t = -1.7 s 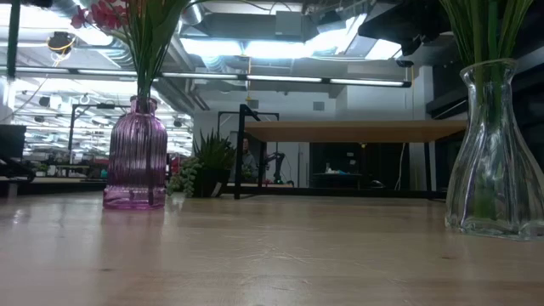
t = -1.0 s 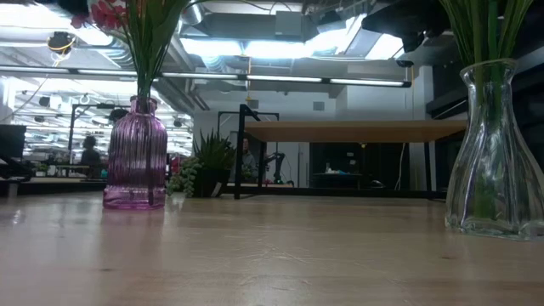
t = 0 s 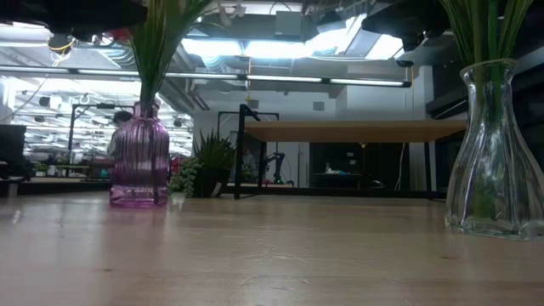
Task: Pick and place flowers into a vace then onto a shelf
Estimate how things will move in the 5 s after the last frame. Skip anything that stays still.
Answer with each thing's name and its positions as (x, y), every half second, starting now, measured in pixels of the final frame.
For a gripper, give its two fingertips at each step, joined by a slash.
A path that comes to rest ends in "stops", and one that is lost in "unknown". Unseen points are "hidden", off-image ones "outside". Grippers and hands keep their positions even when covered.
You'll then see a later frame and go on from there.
purple ribbed glass vase: (141, 156) (141, 158) (141, 160) (138, 160) (133, 160) (132, 159) stops
red and pink flower bouquet: (154, 54) (154, 61) (154, 67) (150, 70) (147, 70) (145, 70) (145, 70) (144, 69) (142, 68) stops
robot's left gripper: (150, 15)/(150, 15) (156, 44)/(156, 44) (159, 43)/(159, 43) (149, 63)/(150, 63) (148, 76)/(148, 76) (146, 87)/(146, 87) (146, 101)/(146, 101) (144, 97)/(146, 97) (133, 84)/(138, 85) (131, 74)/(136, 75) (140, 71)/(147, 72)

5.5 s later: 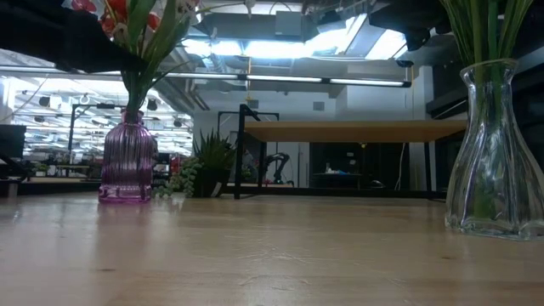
robot's left gripper: (142, 65)/(146, 65) (144, 65)/(144, 65) (140, 83)/(140, 83) (142, 85)/(142, 85) (138, 77)/(141, 78) (126, 59)/(130, 58) (120, 48)/(117, 39) (90, 36)/(90, 36) (114, 48)/(114, 48) (117, 49)/(117, 49) (123, 54)/(123, 53)
robot's right gripper: (371, 16)/(371, 16) (371, 16)/(371, 16) (371, 17)/(371, 17) (371, 17)/(371, 17) (371, 17)/(371, 17) (371, 17)/(371, 17) (370, 10)/(370, 10) (385, 18)/(385, 18) (462, 53)/(462, 53) (530, 66)/(530, 66) outside

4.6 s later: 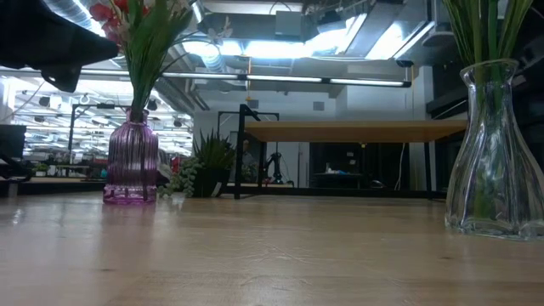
clear glass vase: (494, 153) (494, 153) (494, 153) (493, 153) (492, 153) (491, 153) (488, 154) (480, 145) (449, 102) (418, 60) (403, 57)
yellow flower bouquet: (487, 47) (487, 47) (487, 47) (486, 47) (484, 46) (482, 46) (476, 47) (467, 44) (442, 24) (417, 4) (406, 4)
robot's left gripper: (118, 50)/(118, 50) (123, 54)/(123, 54) (126, 57)/(126, 56) (128, 58)/(128, 58) (127, 59)/(127, 59) (124, 57)/(124, 57) (119, 60)/(119, 60) stops
robot's right gripper: (539, 66)/(539, 66) outside outside outside/(512, 95) outside/(494, 106) (512, 92)/(458, 114) (469, 89)/(436, 108) (453, 84)/(436, 94) (427, 15)/(416, 28) (403, 18)/(398, 25) (385, 29)/(386, 33)

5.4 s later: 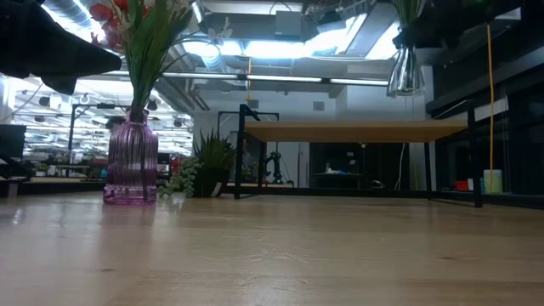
clear glass vase: (406, 63) (400, 81) (402, 94) (401, 97) stops
yellow flower bouquet: (408, 9) (402, 22) (396, 36) (394, 39) stops
robot's left gripper: (121, 63)/(120, 63) (123, 64)/(123, 64) (126, 66)/(126, 66) (126, 66)/(126, 66) (126, 66)/(126, 66) (126, 66)/(126, 66) (124, 65)/(124, 64) (124, 63)/(123, 63) (130, 32)/(130, 32) (115, 83)/(115, 83) (100, 87)/(100, 87)
robot's right gripper: (392, 40)/(395, 44) (388, 58)/(392, 61) (388, 73)/(393, 75) (385, 78)/(390, 81) (383, 83)/(388, 85) (382, 84)/(393, 89) (400, 77)/(410, 84) (419, 68)/(421, 78) (427, 39)/(426, 40) outside (435, 9)/(434, 10)

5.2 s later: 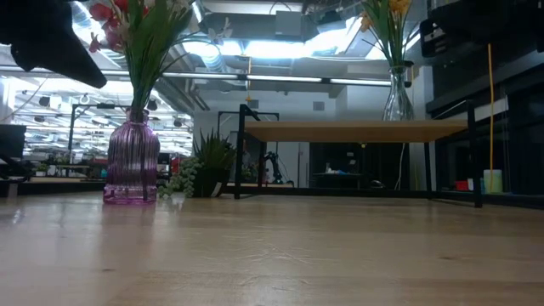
purple ribbed glass vase: (133, 158) (133, 158) (133, 158) (133, 158) (136, 159) (133, 159) (159, 138) (184, 117) (223, 90) (269, 59) (289, 69)
red and pink flower bouquet: (145, 65) (145, 65) (145, 65) (146, 65) (149, 66) (150, 67) (172, 48) (194, 28) (225, 14) (263, 4) (284, 14)
robot's left gripper: (106, 86)/(106, 85) (104, 107)/(109, 102) (116, 105)/(124, 98) (127, 121)/(140, 123) (136, 124)/(154, 124) (140, 129)/(155, 129) (150, 124)/(158, 124) (184, 94)/(191, 92) (256, 39)/(260, 32) (284, 22)/(288, 16) (279, 42)/(286, 37)
robot's right gripper: (435, 9)/(434, 10) (436, 9)/(433, 10) (436, 9)/(433, 10) (436, 9)/(433, 10) (436, 9)/(433, 10) (436, 9)/(433, 11) (436, 9)/(433, 11) (435, 8)/(432, 10) (433, 10)/(431, 11) (433, 9)/(430, 11) (418, 14)/(416, 15)

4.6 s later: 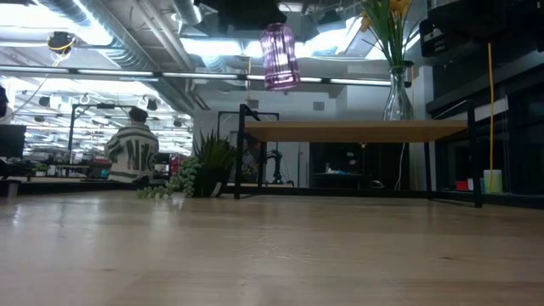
purple ribbed glass vase: (279, 53) (292, 73) (301, 90) (293, 99) stops
red and pink flower bouquet: (270, 2) (287, 17) (299, 32) (295, 41) stops
robot's left gripper: (279, 25)/(285, 20) (287, 46)/(293, 42) (301, 68)/(307, 64) (294, 76)/(300, 73) (292, 77)/(299, 74) (292, 77)/(302, 73) (292, 78)/(302, 75) (273, 62)/(281, 59) (263, 22)/(264, 21) (192, 35)/(192, 35) (153, 61)/(153, 61)
robot's right gripper: (433, 9)/(430, 11) (416, 19)/(414, 20) (415, 27)/(413, 28) (415, 29)/(413, 30) (415, 29)/(413, 30) (415, 29)/(413, 30) (415, 30)/(413, 31) (415, 30)/(414, 31) (415, 30)/(414, 31) (411, 37)/(409, 38) (408, 34)/(408, 35)

